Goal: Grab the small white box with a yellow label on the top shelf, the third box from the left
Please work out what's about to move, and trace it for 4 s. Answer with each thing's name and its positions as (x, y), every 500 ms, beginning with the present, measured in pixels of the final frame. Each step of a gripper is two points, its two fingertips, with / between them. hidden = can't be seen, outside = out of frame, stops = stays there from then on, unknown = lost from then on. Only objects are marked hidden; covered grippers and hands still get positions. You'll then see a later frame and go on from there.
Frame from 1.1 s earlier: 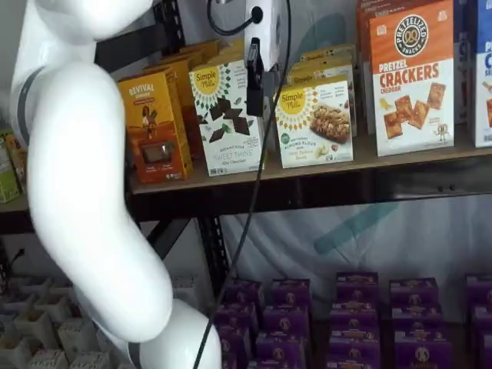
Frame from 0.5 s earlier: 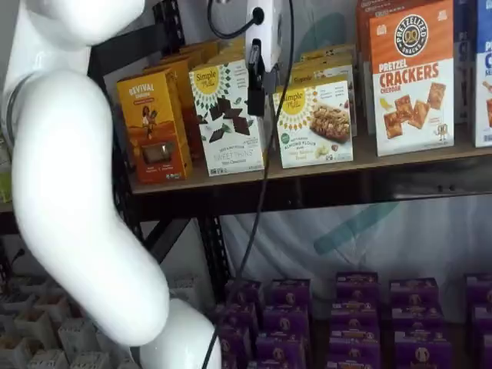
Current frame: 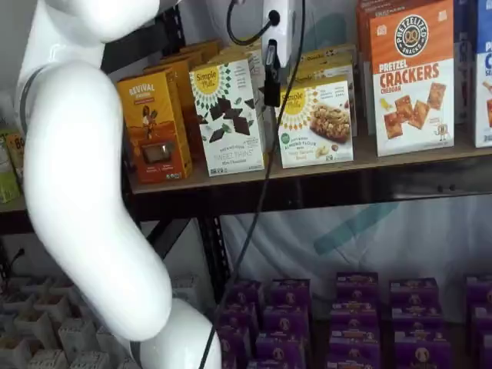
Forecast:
white and yellow almond flour bars box: (314, 123) (314, 123) (314, 123) (314, 123) (313, 123) (313, 124) (312, 125) (307, 127) (300, 135)
gripper: (271, 104)/(280, 77) (285, 109)/(293, 82) (293, 118)/(299, 96) (294, 123)/(300, 103) (295, 123)/(300, 108) (296, 121)/(299, 110) (296, 120)/(299, 111) (291, 119)/(294, 111) (283, 123)/(286, 116)

